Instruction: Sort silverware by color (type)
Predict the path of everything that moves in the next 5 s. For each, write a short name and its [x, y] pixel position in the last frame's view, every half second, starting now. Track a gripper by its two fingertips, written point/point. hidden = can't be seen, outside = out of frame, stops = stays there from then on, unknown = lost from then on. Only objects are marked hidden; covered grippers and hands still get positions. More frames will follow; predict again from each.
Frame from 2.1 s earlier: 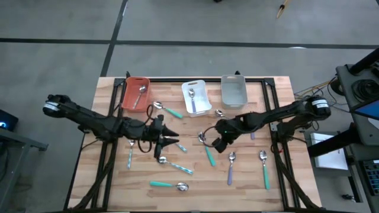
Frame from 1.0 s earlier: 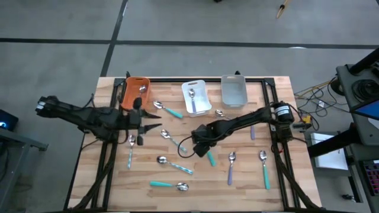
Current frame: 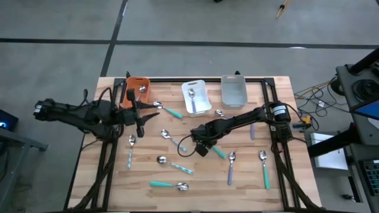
teal-handled spoon: [213, 147] [214, 131] [223, 113] [233, 95] [235, 94] [233, 87] stops
robot's left gripper: [159, 106]/[160, 111] [162, 90]/[163, 95] [162, 70]/[164, 74] [158, 51]/[161, 54] [157, 47]/[159, 51] [156, 47]/[159, 50] [157, 50]/[160, 53] stops
robot's right gripper: [208, 144]/[209, 143] [207, 126]/[207, 126] [218, 91]/[218, 91] [229, 93]/[230, 93] [231, 92]/[232, 92] [230, 84]/[230, 84] [231, 89]/[231, 89] stops

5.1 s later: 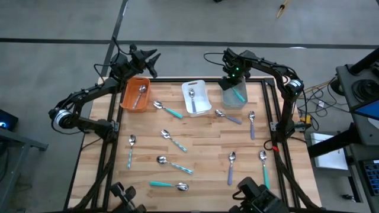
robot's left gripper: [157, 50]/[160, 53] [164, 58]/[165, 61] [165, 60]/[167, 63] [165, 60]/[167, 63] [165, 60]/[167, 63] [165, 60]/[167, 63] [165, 60]/[167, 63] [166, 62]/[167, 65] [174, 77]/[174, 80] [181, 102]/[181, 104] [168, 135]/[169, 136]
robot's right gripper: [230, 88]/[231, 87] [231, 89]/[231, 88] [231, 89]/[232, 89] [231, 89]/[232, 88] [230, 88]/[231, 88] [230, 88]/[231, 88] [230, 88]/[231, 88] [229, 87]/[231, 86] [215, 86]/[216, 85] [214, 88]/[215, 86] [214, 78]/[215, 76]

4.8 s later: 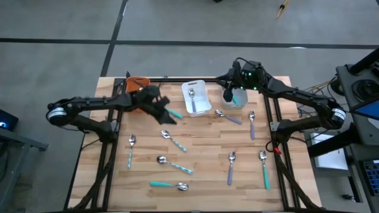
spoon with blue-and-white patterned handle: [131, 151] [131, 151] [131, 151] [131, 151] [131, 151] [131, 151] [132, 151] [136, 149] [152, 141] [176, 120] [182, 99]
robot's left gripper: [175, 124]/[176, 125] [161, 141]/[163, 142] [144, 147]/[147, 148] [133, 147]/[136, 148] [129, 148]/[131, 149] [131, 149]/[134, 150] [131, 149]/[134, 149] [134, 149]/[134, 149] [155, 138]/[155, 138] [180, 120]/[180, 120] [182, 87]/[182, 87]
robot's right gripper: [215, 81]/[215, 79] [214, 79]/[215, 77] [214, 81]/[215, 78] [214, 81]/[215, 78] [214, 80]/[215, 78] [214, 80]/[215, 78] [214, 80]/[215, 78] [214, 80]/[215, 78] [214, 81]/[215, 78] [211, 81]/[212, 79] [205, 86]/[206, 84]

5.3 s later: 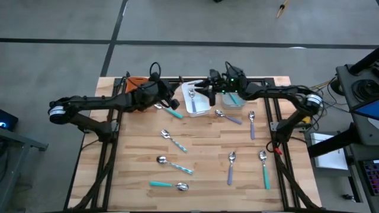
spoon with blue-and-white patterned handle: [180, 86] [180, 84] [181, 82] [182, 82] [183, 82] [191, 84] [194, 91] [189, 97] [186, 96] [186, 93] [183, 87]
robot's left gripper: [179, 84]/[179, 84] [178, 81]/[178, 81] [179, 81]/[179, 81] [180, 80]/[180, 80] [180, 80]/[181, 81] [178, 83]/[181, 86] [182, 97]/[183, 101] [186, 98]/[187, 103] [188, 101]/[189, 101] [186, 93]/[186, 93] [183, 84]/[183, 84]
robot's right gripper: [194, 88]/[194, 85] [184, 83]/[184, 77] [181, 79]/[183, 73] [181, 76]/[183, 72] [182, 74]/[182, 74] [190, 75]/[190, 75] [196, 90]/[196, 90] [187, 91]/[187, 91] [185, 91]/[185, 91] [186, 84]/[187, 80] [183, 83]/[185, 78]

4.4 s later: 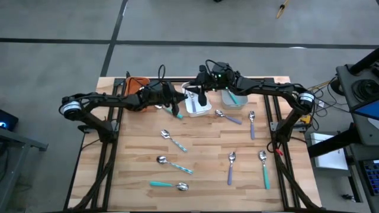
spoon with blue-and-white patterned handle: [186, 94] [184, 88] [182, 82] [183, 81] [186, 80] [192, 80] [205, 82] [223, 72] [212, 77] [202, 67] [194, 61]
robot's left gripper: [187, 95]/[187, 96] [183, 84]/[183, 84] [183, 84]/[183, 84] [183, 83]/[184, 84] [181, 82]/[184, 85] [177, 79]/[181, 84] [173, 73]/[176, 79] [163, 58]/[167, 64] [162, 57]/[166, 62] [160, 56]/[164, 61] [163, 54]/[167, 60]
robot's right gripper: [185, 88]/[185, 85] [185, 82]/[187, 77] [179, 79]/[181, 75] [179, 78]/[179, 76] [181, 78]/[182, 77] [188, 81]/[188, 80] [203, 83]/[203, 83] [219, 81]/[220, 81] [209, 81]/[209, 81] [193, 64]/[193, 63] [193, 55]/[193, 55]

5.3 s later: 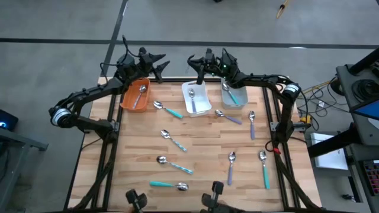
spoon with blue-and-white patterned handle: [189, 64] [184, 70] [180, 73] [179, 73] [177, 78] [175, 84] [175, 89] [176, 93] [176, 95] stops
robot's left gripper: [167, 56]/[170, 61] [178, 66]/[180, 72] [184, 74]/[185, 79] [184, 79]/[184, 80] [181, 82]/[181, 82] [179, 88]/[179, 89] [176, 97]/[176, 97] [178, 100]/[178, 100] [179, 102]/[179, 102] stops
robot's right gripper: [187, 61]/[187, 61] [183, 67]/[183, 67] [179, 70]/[179, 70] [179, 71]/[179, 70] [183, 76]/[185, 71] [190, 86]/[191, 81] [187, 88]/[188, 82] [185, 86]/[185, 80] [184, 85]/[184, 79] [183, 87]/[184, 81] [181, 90]/[181, 85]

